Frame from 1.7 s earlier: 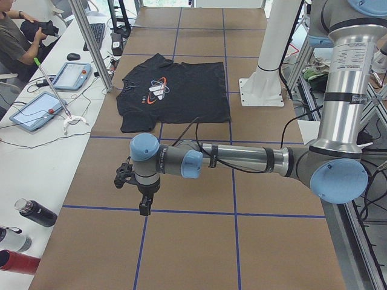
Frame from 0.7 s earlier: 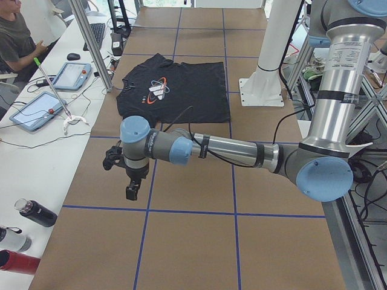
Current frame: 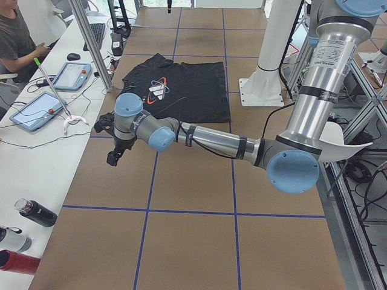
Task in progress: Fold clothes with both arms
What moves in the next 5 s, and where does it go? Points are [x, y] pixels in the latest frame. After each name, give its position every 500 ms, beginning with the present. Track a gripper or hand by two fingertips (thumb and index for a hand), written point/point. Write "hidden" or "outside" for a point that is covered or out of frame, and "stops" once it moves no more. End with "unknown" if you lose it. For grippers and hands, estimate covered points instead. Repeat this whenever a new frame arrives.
hand on the left: [44, 43]/[50, 49] [42, 28]/[42, 31] [44, 21]/[41, 21] [50, 27]/[47, 26] [51, 25]/[48, 25] [61, 29]/[60, 30] [71, 32]/[72, 35] [79, 36]/[83, 40] stops
hand on the right: outside outside [50, 35]/[51, 42] outside outside outside outside [75, 34]/[81, 35] stops
robot's left gripper: [116, 163]/[129, 148] [116, 149]/[128, 135] [125, 139]/[132, 123] [125, 135]/[131, 120] stops
robot's right gripper: [170, 14]/[170, 10] [162, 28]/[161, 24] [158, 40]/[157, 35] [158, 50]/[156, 45] [160, 54]/[158, 50] [160, 55]/[159, 51] [160, 55]/[158, 52] [159, 55]/[158, 52] [159, 55]/[158, 53] stops

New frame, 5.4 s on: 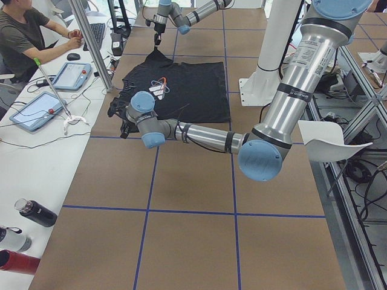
robot's left gripper: [124, 134]/[131, 118] [124, 134]/[131, 118] [124, 134]/[130, 119] [124, 135]/[130, 119] [125, 128]/[131, 113] [123, 123]/[127, 109] [121, 130]/[126, 117] [123, 134]/[127, 123] [123, 133]/[126, 124] stops
robot's right gripper: [157, 50]/[157, 50] [153, 56]/[153, 56] [151, 72]/[151, 72] [150, 74]/[150, 74] [149, 73]/[150, 70] [149, 67]/[151, 64] stops

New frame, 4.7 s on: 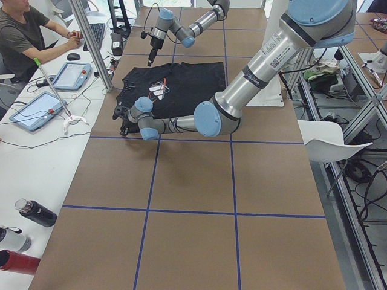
robot's left gripper: [123, 133]/[126, 125] [123, 132]/[125, 126] [123, 130]/[125, 125] [123, 129]/[124, 126] [123, 124]/[123, 124] [124, 111]/[124, 111] [139, 95]/[139, 95] [146, 85]/[146, 84] [143, 86]/[143, 86] [132, 89]/[132, 79] [121, 98]/[121, 85]

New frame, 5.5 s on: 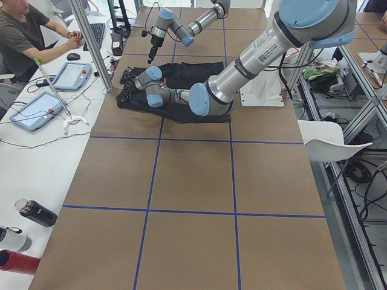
hand on the left: [77, 39]/[81, 42] [78, 38]/[81, 41] [81, 42]/[84, 45] [86, 47]/[90, 51] [82, 40]/[86, 44] [81, 39]/[85, 41] stops
robot's left gripper: [121, 101]/[125, 90] [125, 102]/[130, 92] [126, 103]/[131, 95] [130, 102]/[133, 97] [131, 101]/[132, 99] [124, 102]/[124, 102] [120, 107]/[120, 107] [117, 112]/[120, 106] [115, 105]/[120, 93] [131, 102]/[135, 88] [160, 109]/[162, 93]
robot's right gripper: [150, 63]/[153, 60] [151, 63]/[153, 60] [151, 63]/[154, 60] [151, 62]/[153, 59] [150, 62]/[153, 59] [150, 62]/[153, 59] [150, 62]/[153, 59] [150, 62]/[153, 59] [150, 60]/[153, 58] [152, 51]/[156, 50] [167, 41]/[171, 40]

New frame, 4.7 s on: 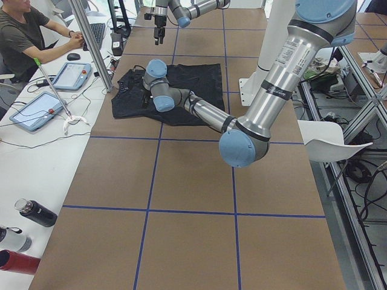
robot's left gripper: [140, 104]/[144, 90] [166, 109]/[167, 93] [186, 111]/[185, 96] [196, 107]/[195, 92] stops
robot's right gripper: [156, 46]/[160, 45] [173, 42]/[177, 41] [196, 51]/[199, 49] [211, 59]/[213, 55] [216, 63]/[218, 58] [219, 65]/[221, 61] [219, 66]/[221, 62] stops

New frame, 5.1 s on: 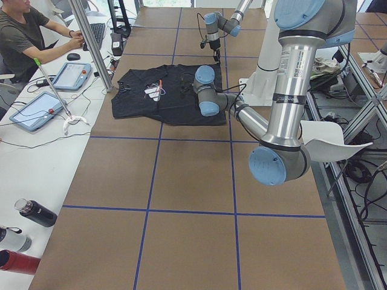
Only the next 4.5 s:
robot's left gripper: [197, 107]/[196, 92] [197, 107]/[196, 92] [197, 107]/[196, 92] [197, 107]/[196, 92] [197, 106]/[196, 91] [197, 106]/[196, 91] [197, 106]/[196, 91] [204, 110]/[203, 95] [216, 115]/[213, 101] [219, 120]/[216, 106]

